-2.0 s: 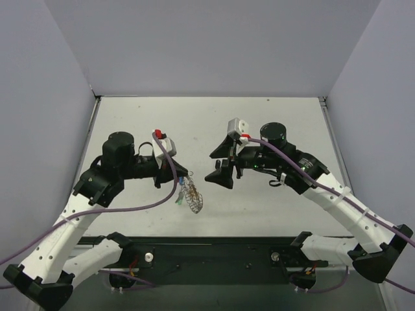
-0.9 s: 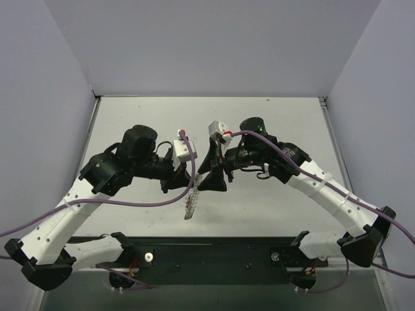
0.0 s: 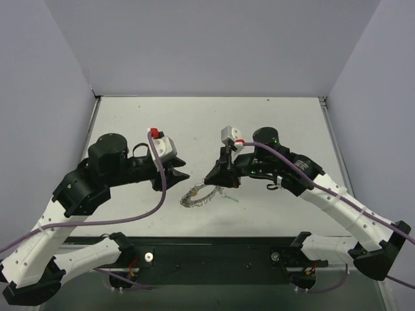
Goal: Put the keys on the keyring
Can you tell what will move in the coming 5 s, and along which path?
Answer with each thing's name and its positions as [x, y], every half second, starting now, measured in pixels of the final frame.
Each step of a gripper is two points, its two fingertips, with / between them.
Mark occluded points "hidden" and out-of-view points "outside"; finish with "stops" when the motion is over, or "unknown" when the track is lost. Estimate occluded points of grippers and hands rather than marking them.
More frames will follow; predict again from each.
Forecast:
large metal keyring with colored tags: [202, 194] [200, 189] [201, 185] [202, 189] [205, 190] [207, 190] [209, 190] [216, 186] [219, 180] [219, 179] [215, 179]
robot's left gripper: [186, 163]/[191, 175] [203, 164]/[205, 176] [209, 170]/[209, 180] [207, 157]/[209, 166] [212, 162]/[212, 170] [212, 165]/[212, 174] [215, 163]/[215, 171] [217, 161]/[217, 167] [217, 161]/[217, 162] [219, 159]/[219, 163] [218, 156]/[218, 156]
robot's right gripper: [203, 180]/[203, 180] [213, 176]/[213, 176] [219, 163]/[219, 163] [214, 171]/[214, 171] [216, 169]/[216, 169] [218, 169]/[218, 169] [218, 169]/[218, 169] [219, 167]/[219, 167] [219, 166]/[219, 166] [219, 165]/[219, 165] [221, 169]/[219, 159]

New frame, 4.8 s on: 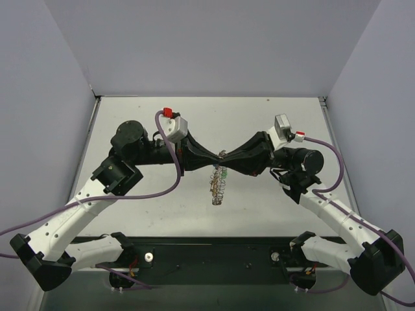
large metal keyring with colored tags: [219, 178] [207, 180] [195, 181] [192, 177] [179, 172] [177, 170] [172, 169] [175, 175] [180, 181] [186, 184] [188, 184]
key with black tag: hidden hidden [217, 170] [217, 170] [217, 170] [217, 170] [216, 168] [210, 163] [210, 168] [201, 166] [191, 167]
robot's left gripper: [220, 159]/[220, 159] [214, 156]/[214, 156] [196, 164]/[196, 164] [181, 156]/[181, 156] [165, 154]/[165, 154] [166, 155]/[166, 155] [165, 154]/[165, 154] [172, 159]/[172, 159] [178, 164]/[178, 164] [185, 170]/[185, 170] [184, 168]/[184, 168]
robot's right gripper: [220, 163]/[220, 163] [226, 185]/[224, 156] [223, 175]/[230, 149] [213, 156]/[231, 147] [215, 170]/[227, 166] [214, 170]/[218, 169] [218, 168]/[218, 168] [214, 162]/[214, 162] [215, 166]/[215, 166] [206, 163]/[206, 163] [195, 169]/[195, 169]

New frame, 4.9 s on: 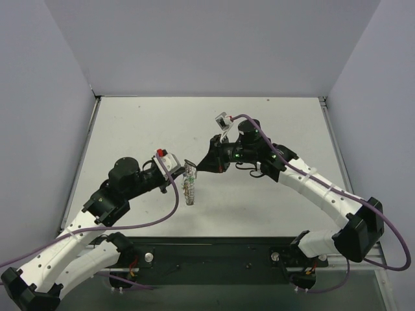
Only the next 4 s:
large metal keyring with colored tags: [189, 184] [184, 183] [187, 183] [189, 180] [191, 179] [180, 202] [172, 216] stops
key with black tag: [192, 167] [187, 167] [185, 168] [185, 169] [186, 171] [174, 206] [170, 231] stops
robot's left gripper: [184, 169]/[184, 169] [183, 167]/[183, 167] [183, 167]/[183, 167] [181, 167]/[181, 167] [183, 166]/[183, 166] [183, 161]/[183, 161] [181, 161]/[181, 161] [164, 162]/[182, 170] unknown
robot's right gripper: [197, 167]/[197, 167] [191, 168]/[191, 168] [189, 167]/[189, 167] [190, 166]/[190, 166] [189, 165]/[189, 165] [193, 170]/[199, 162] [198, 175]/[206, 163] [199, 193]/[214, 183] unknown

